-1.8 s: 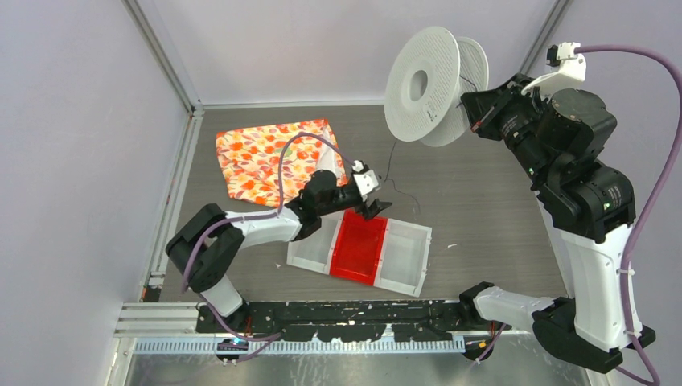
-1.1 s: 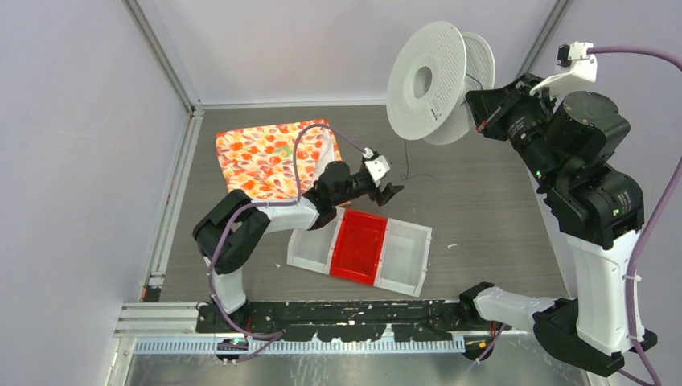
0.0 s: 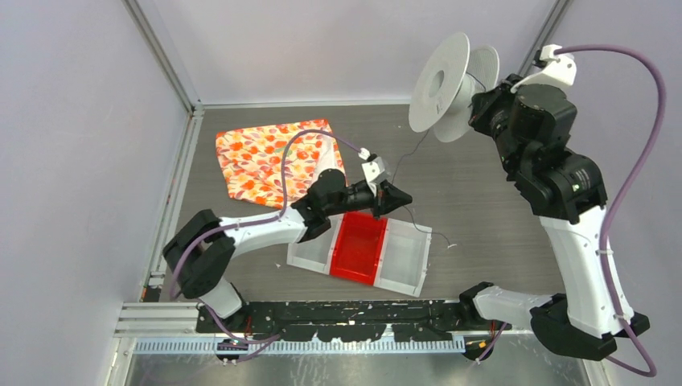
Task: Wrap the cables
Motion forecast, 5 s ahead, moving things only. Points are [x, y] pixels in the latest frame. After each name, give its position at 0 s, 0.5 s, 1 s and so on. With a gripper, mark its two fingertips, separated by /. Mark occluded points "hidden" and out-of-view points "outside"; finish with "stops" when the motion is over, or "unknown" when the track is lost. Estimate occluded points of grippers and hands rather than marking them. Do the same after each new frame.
white plastic spool: [454, 87] [450, 105] [422, 133] [405, 161] [414, 181] [445, 136] [456, 88] [448, 67] [446, 58] [449, 53] [449, 51]
thin dark cable: [424, 152] [418, 160] [416, 175] [422, 183] [418, 195] [424, 173] [438, 126] [435, 100] [412, 126] [431, 106] [434, 105]
robot's left gripper: [410, 197]/[411, 198] [403, 204]/[403, 205] [404, 187]/[405, 188] [420, 167]/[420, 169] [411, 182]/[411, 183] [400, 199]/[400, 200] [397, 190]/[399, 211] [379, 179]/[389, 205] [362, 170]/[378, 193] [374, 178]/[387, 194] [384, 175]/[399, 186]
robot's right gripper: [479, 97]/[479, 97] [468, 109]/[469, 109] [444, 131]/[444, 131] [429, 155]/[430, 155] [437, 173]/[438, 173] [472, 142]/[473, 142] [485, 99]/[486, 99] [479, 80]/[480, 80] [478, 71]/[478, 71] [482, 66]/[482, 66] [483, 66]/[484, 66]

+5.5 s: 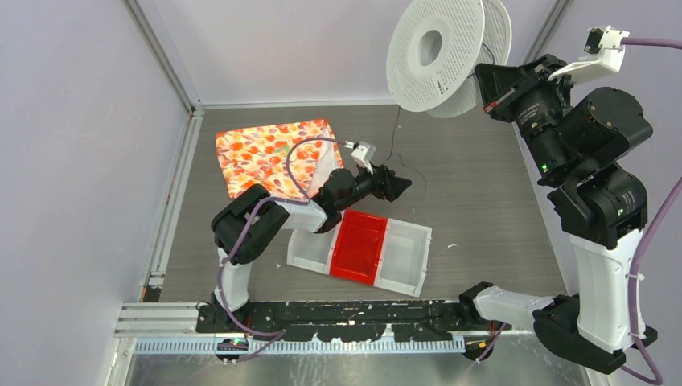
white plastic spool: [449, 51] [449, 51] [452, 51] [461, 51] [449, 73] [427, 125] [393, 172] [390, 200] [391, 162] [418, 95] [409, 98]
thin dark cable: [429, 113] [430, 111] [426, 116] [422, 120] [403, 142] [388, 158] [387, 155] [372, 138] [391, 147] [404, 113] [392, 127]
robot's left gripper: [395, 173]/[411, 180] [404, 171]/[420, 177] [417, 176]/[418, 176] [408, 201]/[409, 201] [375, 225]/[375, 226] [360, 193]/[360, 195] [392, 135]/[392, 136] [350, 68]/[350, 68] [347, 117]/[348, 117] [358, 163]/[359, 163] [376, 182]/[376, 182]
robot's right gripper: [482, 66]/[482, 66] [482, 66]/[482, 66] [481, 66]/[482, 66] [489, 64]/[489, 64] [469, 74]/[469, 74] [444, 121]/[444, 121] [413, 162]/[413, 162] [410, 193]/[411, 193] [423, 158]/[424, 157] [455, 88]/[455, 88] [430, 88]/[430, 88]

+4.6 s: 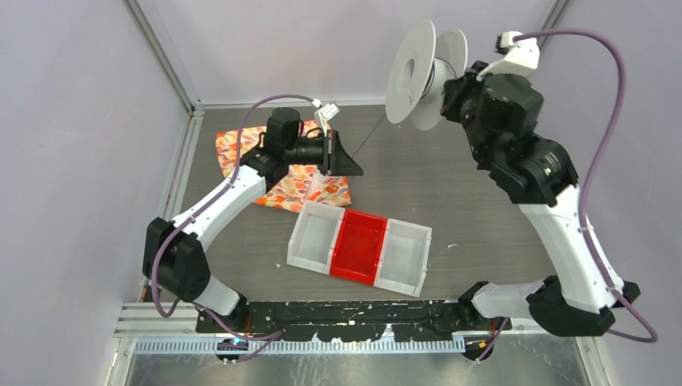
white plastic spool: [426, 76] [402, 106] [388, 175] [398, 199] [403, 207] [407, 197] [408, 185] [406, 172] [401, 166] [397, 166] [395, 163]
thin dark cable: [408, 102] [386, 136] [384, 167] [391, 184] [396, 190] [399, 181] [404, 171] [406, 161] [402, 156] stops
robot's left gripper: [362, 171]/[363, 171] [378, 174]/[378, 175] [383, 164]/[383, 164] [382, 184]/[382, 184] [369, 187]/[369, 188] [373, 173]/[372, 174] [379, 154]/[379, 154] [371, 145]/[371, 145] [370, 142]/[369, 142] stops
robot's right gripper: [450, 83]/[451, 84] [423, 99]/[424, 99] [406, 161]/[406, 161] [420, 191]/[420, 190] [426, 194]/[426, 194] [432, 188]/[432, 188] [429, 174]/[429, 173] [421, 156]/[421, 155] [417, 152]/[418, 152] stops

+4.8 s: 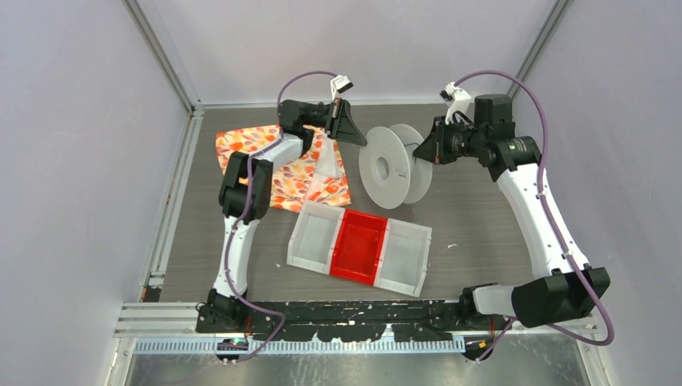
white plastic spool: [395, 166] [394, 157] [396, 157] [377, 185] [380, 185] [390, 161] [405, 126] [415, 128] [431, 134] [426, 148] [426, 148]
thin dark cable: [399, 155] [396, 146] [395, 144] [372, 162] [382, 170] [393, 158] [407, 139] [414, 129] [420, 134] [418, 144] [420, 144]
robot's left gripper: [368, 143]/[367, 143] [363, 131]/[363, 131] [364, 128]/[364, 128] [368, 118]/[367, 119] [357, 106]/[357, 106] [345, 104]/[347, 105] [339, 157]/[346, 158] [349, 164]/[358, 166] [360, 142]/[369, 144] [366, 142]/[376, 140] [386, 152]/[395, 147]
robot's right gripper: [414, 154]/[414, 154] [416, 146]/[416, 146] [425, 150]/[425, 150] [409, 167]/[409, 167] [415, 171]/[415, 170] [419, 151]/[419, 150] [435, 118]/[435, 118] [436, 133]/[436, 133] [453, 149]/[453, 149] [450, 155]/[450, 155] [450, 155]/[450, 155]

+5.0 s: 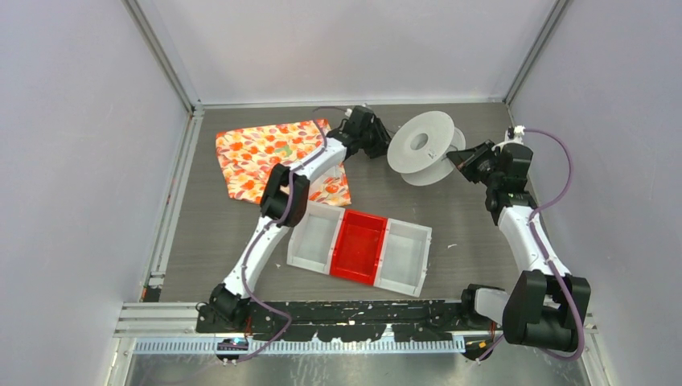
white plastic spool: [426, 148] [427, 144] [428, 133] [420, 122] [417, 115] [418, 116] [418, 116] [418, 116] [419, 115] [421, 115] [436, 125]
thin dark cable: [420, 144] [423, 141] [430, 134] [421, 137] [418, 127] [416, 127] [418, 124] [419, 124] [419, 124] [420, 126] [431, 140]
robot's left gripper: [388, 152]/[396, 146] [377, 156]/[383, 151] [355, 121]/[362, 116] [368, 139]/[373, 142] [387, 158]/[389, 165] [382, 168]/[384, 175] [366, 151]/[367, 157] [378, 162]/[380, 173] [381, 169]/[383, 179] [388, 181]/[388, 182] [400, 198]/[401, 199]
robot's right gripper: [450, 155]/[450, 156] [450, 158]/[450, 158] [456, 138]/[456, 138] [455, 120]/[456, 120] [453, 115]/[454, 115] [454, 115]/[454, 115] [455, 116]/[455, 116] [455, 116]/[455, 116] [455, 115]/[455, 115] [455, 114]/[455, 114] [470, 120]/[470, 120]

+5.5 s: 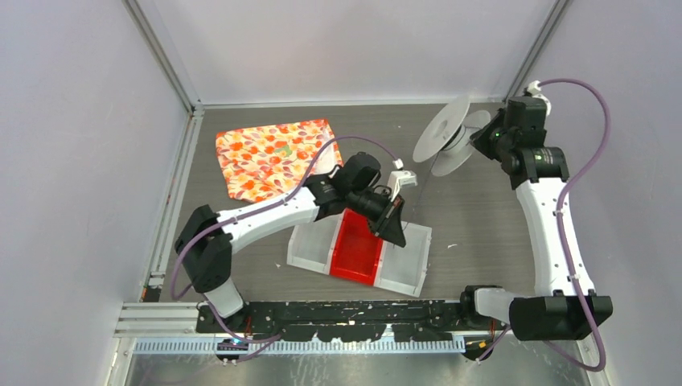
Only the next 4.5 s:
white plastic spool: [452, 136] [423, 170] [409, 200] [404, 205] [392, 168] [383, 143] [379, 148] [380, 157] [382, 161] [383, 164]
thin dark cable: [442, 157] [422, 170] [412, 185] [405, 186] [392, 160] [383, 143] [379, 149] [380, 158] [382, 162] [383, 165]
robot's left gripper: [405, 243]/[405, 243] [418, 199]/[419, 200] [399, 180]/[399, 181] [379, 169]/[379, 170] [369, 153]/[369, 153] [370, 141]/[370, 141] [366, 156]/[366, 156] [362, 164]/[362, 164] stops
robot's right gripper: [474, 139]/[474, 139] [437, 165]/[438, 165] [431, 184]/[432, 184] [427, 197]/[427, 197] [415, 148]/[415, 148] [405, 132]/[405, 133] [401, 146]/[401, 146] [399, 155]/[400, 156] [400, 162]/[404, 166] [403, 164]/[410, 171]

